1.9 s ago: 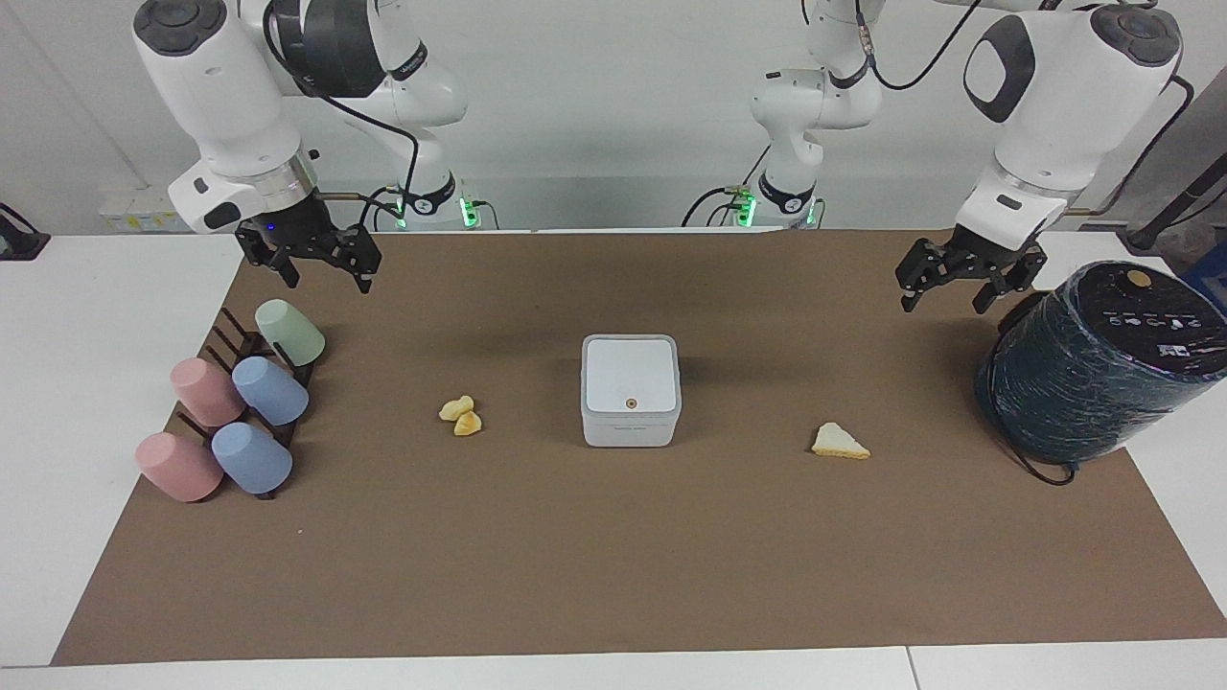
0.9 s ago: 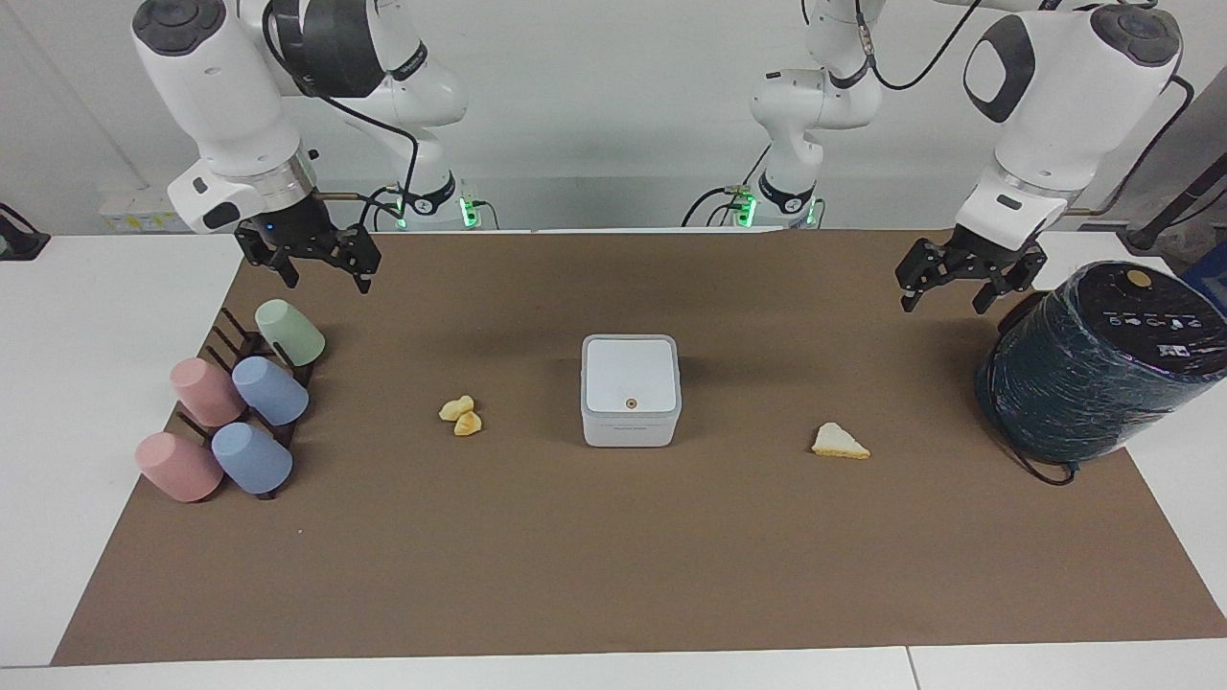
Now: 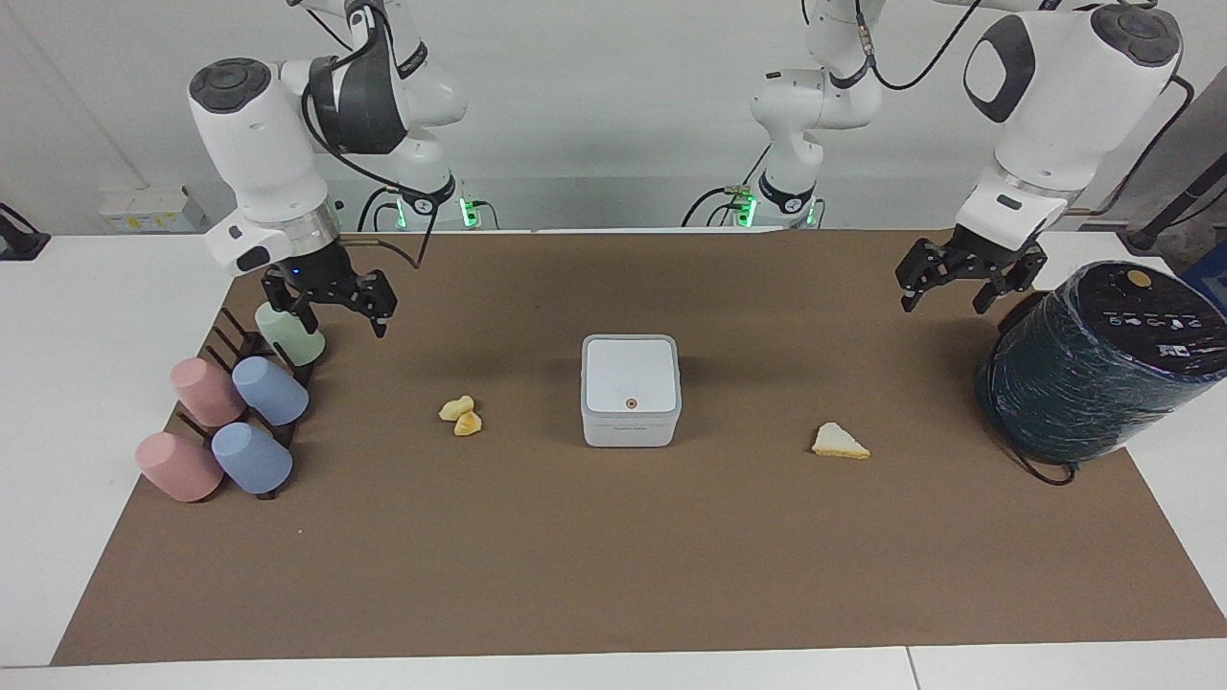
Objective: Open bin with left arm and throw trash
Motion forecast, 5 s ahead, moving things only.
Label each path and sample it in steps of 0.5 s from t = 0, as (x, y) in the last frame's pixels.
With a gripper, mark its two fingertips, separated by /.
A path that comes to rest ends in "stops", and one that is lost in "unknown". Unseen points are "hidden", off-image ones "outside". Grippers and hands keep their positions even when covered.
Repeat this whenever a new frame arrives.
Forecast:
robot's left gripper: (911, 306)/(978, 307) (911, 306)/(978, 307) (911, 306)/(978, 307) (911, 306)/(978, 307) (911, 306)/(978, 307) (911, 306)/(978, 307) (911, 306)/(978, 307) (911, 306)/(978, 307) (892, 306)/(960, 309) (826, 310)/(894, 315) (740, 324)/(787, 326)
robot's right gripper: (316, 329)/(379, 332) (351, 358)/(410, 359) (396, 398)/(452, 395) (415, 417)/(469, 412) (430, 415)/(483, 408) (430, 415)/(482, 407) (447, 418)/(469, 414) stops

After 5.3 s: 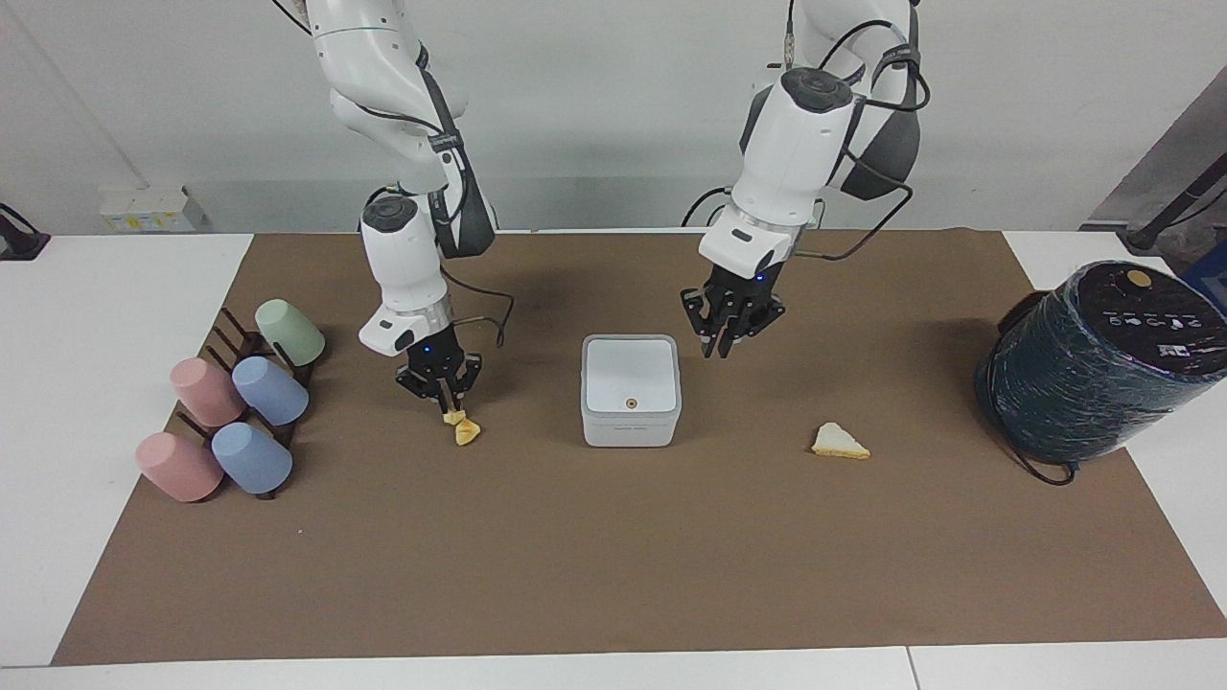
small yellow food scrap: (454, 414) (456, 412) (451, 403) (441, 368) (440, 350) (465, 347) (527, 355) (596, 376) (620, 386) stops
robot's left gripper: (707, 353)/(724, 353) (672, 378)/(673, 378) (640, 404)/(641, 404) (634, 414)/(635, 414) (630, 411)/(630, 411) (665, 389)/(666, 389) (733, 395)/(738, 394) (790, 411)/(834, 406) (806, 420)/(847, 415) (811, 442)/(849, 436) (816, 449)/(853, 441)
robot's right gripper: (446, 411)/(458, 409) (451, 408)/(451, 408) (444, 399)/(445, 398) (434, 362)/(435, 362) (433, 343)/(434, 343) (452, 340)/(452, 340) (522, 350)/(523, 350) (602, 375)/(603, 375) (610, 373)/(633, 373) (562, 384)/(617, 385) (497, 411)/(552, 410)

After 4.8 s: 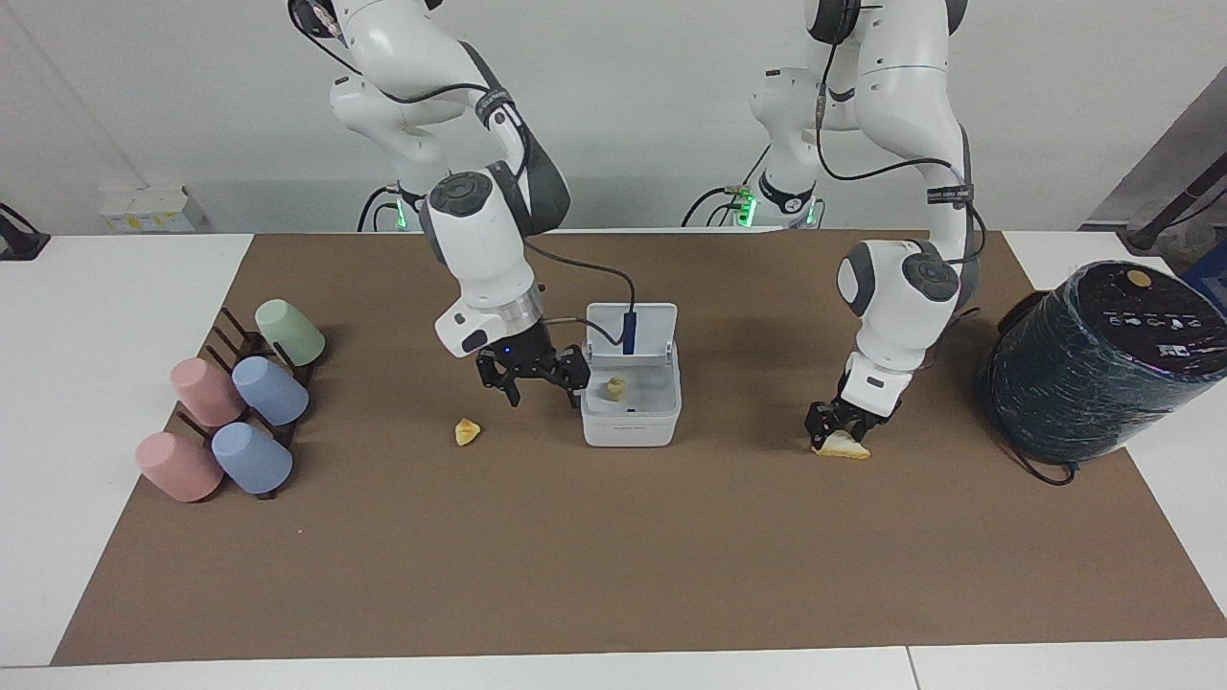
small yellow food scrap: (466, 433) (466, 433) (465, 433) (459, 436) (454, 433) (457, 400) (474, 373) (525, 360) (602, 366) (613, 370) (600, 363)
triangular bread piece: (840, 445) (840, 446) (838, 448) (818, 443) (728, 409) (659, 380) (629, 393) (621, 404) stops
robot's left gripper: (818, 448)/(854, 441) (815, 450)/(848, 443) (821, 450)/(832, 448) (804, 448)/(813, 447) (717, 410)/(727, 408) (624, 373)/(643, 371) (614, 370)/(671, 365) (734, 381)/(792, 373) (885, 355)/(946, 350) (895, 326)/(959, 321) (881, 322)/(943, 317)
robot's right gripper: (520, 403)/(575, 404) (447, 440)/(502, 432) (425, 440)/(475, 429) (451, 438)/(461, 436) (451, 437)/(453, 436) (454, 401)/(457, 401) (464, 371)/(467, 371) (525, 361)/(527, 361) (601, 367)/(604, 367) (611, 369)/(639, 370) (598, 364)/(650, 366)

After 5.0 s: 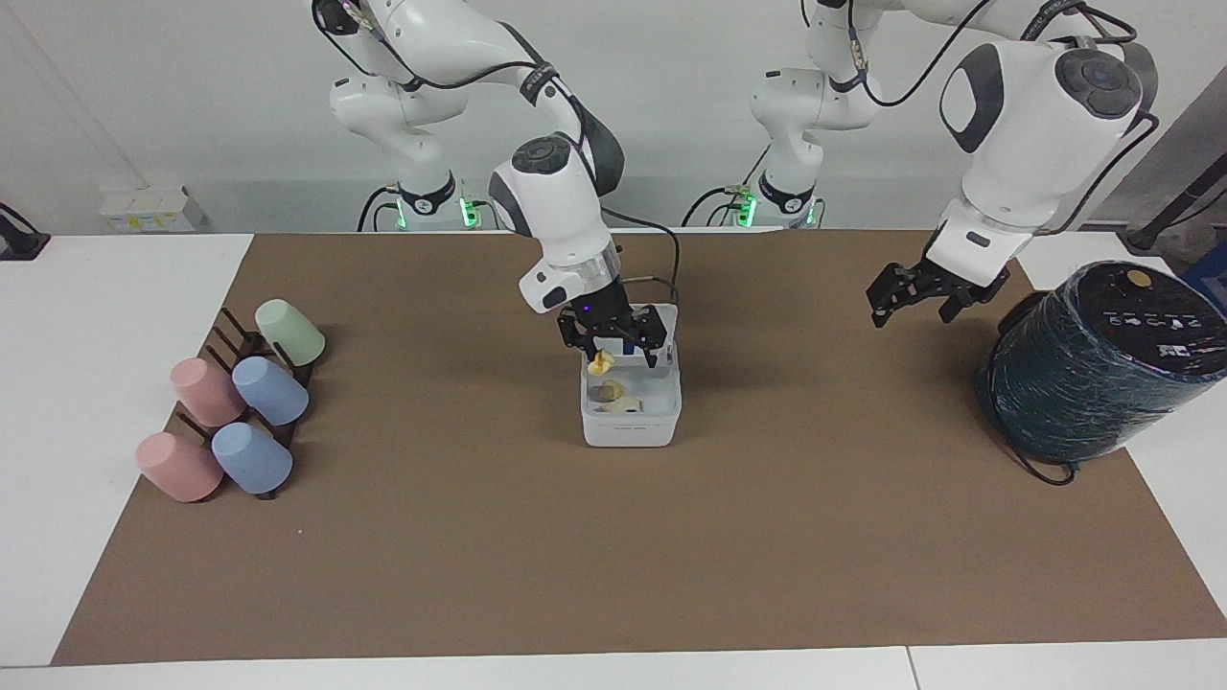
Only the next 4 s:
small yellow food scrap: (600, 362) (600, 376) (606, 391) stops
robot's right gripper: (598, 364)/(650, 366) (598, 364)/(650, 366) (589, 368)/(642, 370) (505, 355)/(561, 362) (406, 316)/(467, 325) (339, 294)/(402, 303) (300, 275)/(364, 284) stops

